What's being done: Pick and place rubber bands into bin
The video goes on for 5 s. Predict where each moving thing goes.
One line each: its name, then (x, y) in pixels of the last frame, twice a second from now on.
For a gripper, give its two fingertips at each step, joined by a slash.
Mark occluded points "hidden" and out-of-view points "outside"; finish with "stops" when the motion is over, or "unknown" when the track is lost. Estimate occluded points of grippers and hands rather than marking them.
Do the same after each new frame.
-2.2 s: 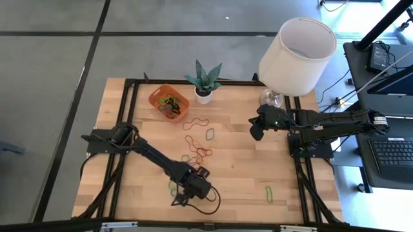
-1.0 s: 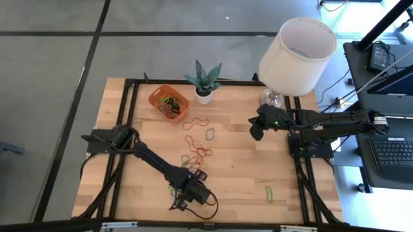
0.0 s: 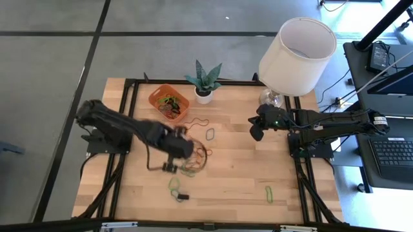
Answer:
robot's left gripper: (184, 152)/(184, 152) (167, 99)/(167, 99) (166, 90)/(166, 90) (169, 95)/(170, 98) (175, 89)/(176, 91) (187, 113)/(187, 113) (183, 132)/(183, 132) (180, 134)/(180, 134) (174, 123)/(174, 123) stops
robot's right gripper: (248, 121)/(248, 120) (246, 119)/(246, 119) (246, 111)/(247, 110) (247, 107)/(248, 106) (248, 106)/(248, 106) (248, 116)/(249, 115) (247, 120)/(247, 120) (256, 136)/(256, 136) (267, 170)/(267, 170) (270, 188)/(272, 187) (269, 188)/(272, 187)

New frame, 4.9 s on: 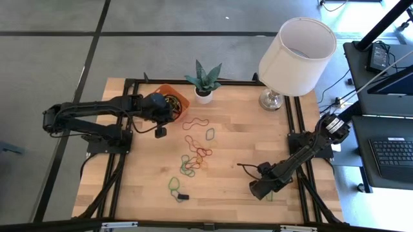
light green rubber band: (269, 194) (269, 194) hidden hidden (200, 127) (206, 125) (206, 124) (199, 119) hidden (172, 102) (172, 102)
robot's left gripper: (174, 121)/(174, 121) (175, 121)/(175, 121) (183, 114)/(183, 117) (188, 116)/(188, 125) (200, 117)/(201, 126) (209, 116)/(210, 124) (209, 123)/(209, 123) (205, 120)/(205, 120) (177, 100)/(177, 100) (166, 103)/(167, 103) (164, 100)/(167, 103)
robot's right gripper: (269, 188)/(272, 187) (265, 185)/(266, 184) (239, 157)/(240, 157) (206, 130)/(206, 130) (197, 122)/(197, 122) (202, 120)/(202, 120) (203, 120)/(203, 120) (204, 117)/(205, 114) (205, 113)/(206, 108) (206, 106)/(209, 102) (207, 104)/(210, 100)

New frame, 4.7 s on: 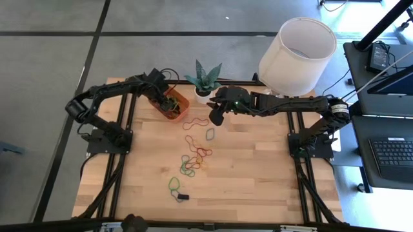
blue rubber band: (210, 134) (210, 134) (210, 134) hidden hidden hidden hidden hidden (165, 104) stops
robot's left gripper: (165, 102)/(167, 103) (164, 97)/(167, 100) (167, 100)/(168, 101) (170, 110)/(170, 110) (173, 125)/(173, 125) (169, 124)/(169, 124) (164, 129)/(164, 129) (163, 129)/(163, 129) (162, 130)/(162, 130) (164, 127)/(164, 127) (180, 126)/(180, 126)
robot's right gripper: (207, 104)/(210, 100) (207, 104)/(210, 100) (212, 109)/(215, 104) (211, 122)/(212, 117) (211, 130)/(212, 126) (212, 130)/(212, 129) (194, 120)/(195, 120) (169, 104)/(169, 104) (172, 108)/(174, 105) (184, 110)/(185, 107) (206, 120)/(206, 120)

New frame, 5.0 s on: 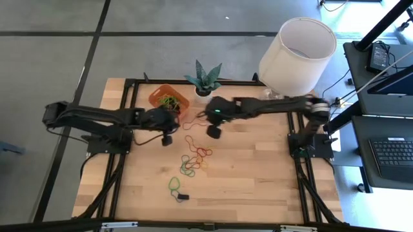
red rubber band: (196, 123) (196, 123) (196, 123) (196, 123) (194, 120) hidden hidden (172, 108) (172, 109) hidden hidden
robot's left gripper: (180, 126)/(180, 126) (200, 121)/(200, 122) (208, 120)/(209, 126) (205, 126)/(205, 127) (205, 119)/(205, 119) (189, 96)/(189, 96) (176, 97)/(176, 97) (171, 95)/(171, 95) (167, 92)/(170, 95) (172, 100)/(173, 101) (178, 118)/(178, 119)
robot's right gripper: (206, 120)/(206, 120) (231, 126)/(231, 126) (234, 131)/(234, 131) (234, 131)/(235, 131) (234, 131)/(234, 130) (232, 128)/(233, 128) (232, 122)/(233, 122) (233, 117)/(233, 116) stops

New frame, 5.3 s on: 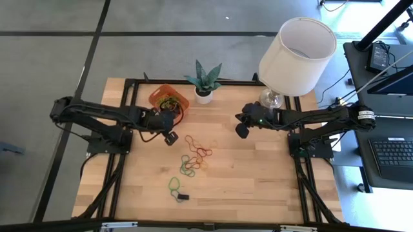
green rubber band: (187, 166) (187, 166) (187, 166) (187, 166) (187, 166) (187, 166) (187, 166) (187, 166) (187, 166) (187, 159) (188, 151)
green rubber band: (188, 170) (188, 170) (188, 170) (188, 170) (188, 170) (188, 170) (188, 170) (188, 170) (188, 170) (189, 164) (191, 158)
robot's left gripper: (173, 127)/(173, 127) (174, 125)/(174, 125) (173, 127)/(173, 127) (174, 135)/(174, 135) (184, 150)/(184, 150) (185, 156)/(185, 159) (185, 151)/(185, 151) (184, 151)/(185, 153) (183, 155)/(184, 156) (187, 150)/(187, 150) (190, 141)/(190, 141)
robot's right gripper: (235, 116)/(235, 116) (235, 123)/(235, 123) (240, 127)/(240, 127) (241, 146)/(241, 146) (249, 153)/(249, 152) (249, 152)/(249, 152) (248, 152)/(248, 152) (247, 152)/(247, 152) stops

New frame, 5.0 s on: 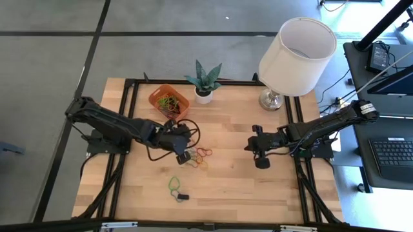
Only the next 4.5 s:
green rubber band: (188, 151) hidden hidden (168, 102) hidden hidden hidden (169, 104) stops
robot's left gripper: (190, 141)/(190, 141) (188, 123)/(188, 123) (181, 98)/(181, 98) (173, 89)/(173, 89) (178, 105)/(178, 105) (179, 113)/(180, 115) (173, 105)/(177, 107) (178, 133)/(178, 133) (170, 150)/(170, 150) (167, 144)/(167, 144)
robot's right gripper: (245, 150)/(245, 150) (243, 149)/(243, 148) (242, 141)/(242, 140) (239, 129)/(239, 129) (238, 123)/(238, 122) (238, 122)/(238, 122) (237, 125)/(237, 124) (236, 126)/(236, 125) (220, 136)/(220, 136) (193, 139)/(193, 138)

